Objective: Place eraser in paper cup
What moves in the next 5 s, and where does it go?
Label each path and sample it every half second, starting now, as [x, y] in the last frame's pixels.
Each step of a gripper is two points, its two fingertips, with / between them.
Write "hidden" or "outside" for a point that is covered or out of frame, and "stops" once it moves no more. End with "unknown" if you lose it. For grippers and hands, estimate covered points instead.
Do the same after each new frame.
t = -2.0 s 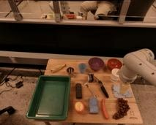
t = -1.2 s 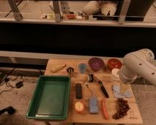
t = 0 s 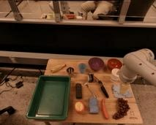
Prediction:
robot's right gripper: [122, 91]/[118, 74] [122, 91]/[118, 74] [121, 91]/[118, 73] [116, 88]/[115, 71] [114, 86]/[114, 71] [113, 87]/[112, 73] [112, 87]/[112, 73] [110, 96]/[109, 81] [103, 97]/[100, 81] [98, 98]/[96, 83] [93, 102]/[92, 86]

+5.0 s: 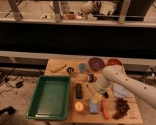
robot's right gripper: [93, 102]/[92, 86] [88, 102]/[87, 86] [85, 101]/[83, 85] [84, 99]/[82, 85] [84, 99]/[82, 85] [86, 99]/[85, 84] [84, 98]/[83, 82] [82, 98]/[81, 82] [79, 97]/[78, 82] [79, 97]/[77, 82] [79, 96]/[77, 84]

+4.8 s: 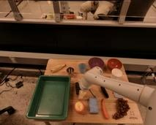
black eraser: [78, 89] [78, 89] [79, 88] [80, 87] [83, 86] [85, 86] [87, 84] [91, 82] [96, 80] [101, 78] [104, 78]
robot's right gripper: [79, 97]/[77, 82] [79, 95]/[78, 84] [80, 94]/[79, 83] [81, 93]/[80, 82] [83, 90]/[83, 82] [86, 86]/[86, 82] [87, 84]/[87, 82] [91, 82]/[91, 80] [97, 80]/[97, 78] [102, 77]/[102, 75] [105, 77]/[105, 74]

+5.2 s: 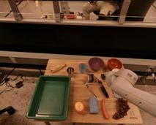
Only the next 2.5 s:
black eraser: [105, 77] [104, 77] [108, 72] [113, 67] [116, 66] [118, 66]
robot's right gripper: [106, 77]/[105, 74] [105, 77]/[105, 74] [108, 73]/[108, 71] [115, 65]/[116, 63] [118, 66]/[118, 63] [119, 66]/[120, 63]

